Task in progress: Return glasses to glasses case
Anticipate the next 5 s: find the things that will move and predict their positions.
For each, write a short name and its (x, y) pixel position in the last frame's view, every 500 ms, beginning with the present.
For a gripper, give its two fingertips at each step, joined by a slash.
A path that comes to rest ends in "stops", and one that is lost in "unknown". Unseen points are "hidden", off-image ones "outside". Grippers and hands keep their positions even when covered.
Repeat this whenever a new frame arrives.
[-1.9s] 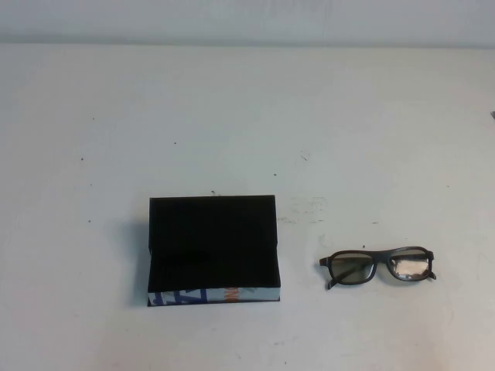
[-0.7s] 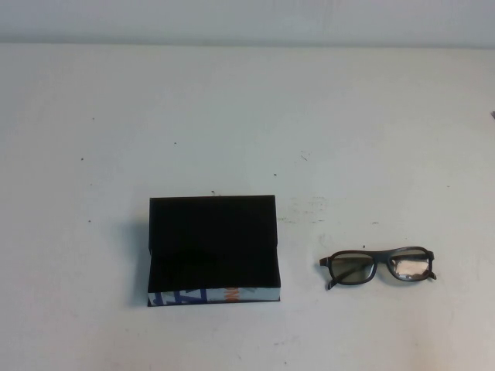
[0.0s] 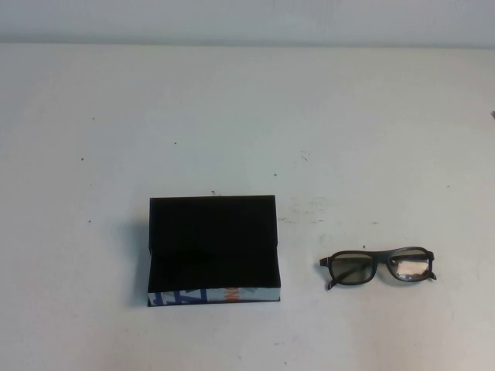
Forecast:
black-framed glasses: (378, 267) (378, 267) (378, 267) (378, 267) (379, 267) (379, 268) (380, 269) (388, 273) (345, 266) (245, 264) (218, 270)
robot's right gripper: outside outside (422, 327)/(422, 326) (399, 275)/(397, 248) (391, 281)/(387, 255) (382, 274)/(377, 249) (384, 283)/(379, 259) (390, 284)/(389, 281) (362, 268)/(362, 265) (234, 263)/(234, 261) (220, 267)/(219, 266)

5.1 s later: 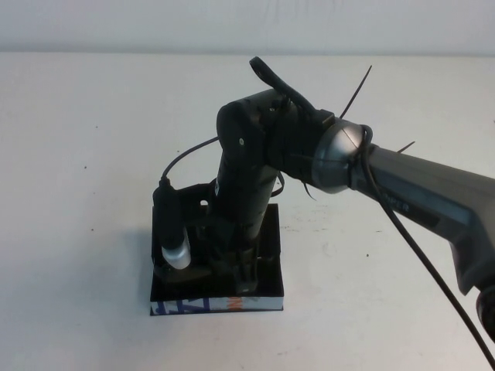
robot's left gripper: outside outside outside outside outside outside outside (43, 300)/(43, 300) (181, 326)/(181, 326) (206, 321)/(206, 321) (204, 316)/(204, 316)
robot's right gripper: (219, 268)/(218, 266) (219, 272)/(219, 270) (220, 278)/(218, 269) (220, 273)/(217, 252) (219, 224)/(221, 218) (213, 212)/(213, 212) (228, 194)/(228, 194) (241, 190)/(241, 190) (236, 179)/(236, 179) (246, 168)/(246, 168) (231, 180)/(232, 180)

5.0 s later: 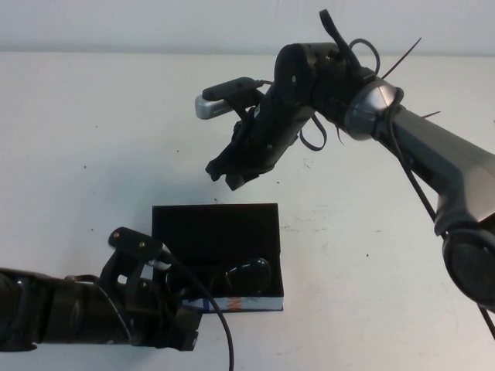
black glasses case with patterned side: (217, 258) (217, 258) (217, 258) (217, 258) (216, 261) (215, 267) (214, 272) (218, 270) stops
robot's left gripper: (204, 316)/(204, 316) (203, 311)/(203, 311) (203, 311)/(203, 311) (203, 314)/(203, 314) (211, 316)/(211, 316) (211, 316)/(211, 316) (205, 303)/(205, 303) (201, 284)/(201, 284) (160, 230)/(160, 230) outside outside
robot's right gripper: (231, 180)/(232, 180) (228, 196)/(228, 196) (209, 189)/(209, 189) (234, 192)/(234, 192) (219, 201)/(219, 200) (216, 225)/(217, 225) (232, 290)/(232, 290) (244, 288)/(244, 288) (242, 239)/(242, 239) (404, 326)/(404, 326) outside

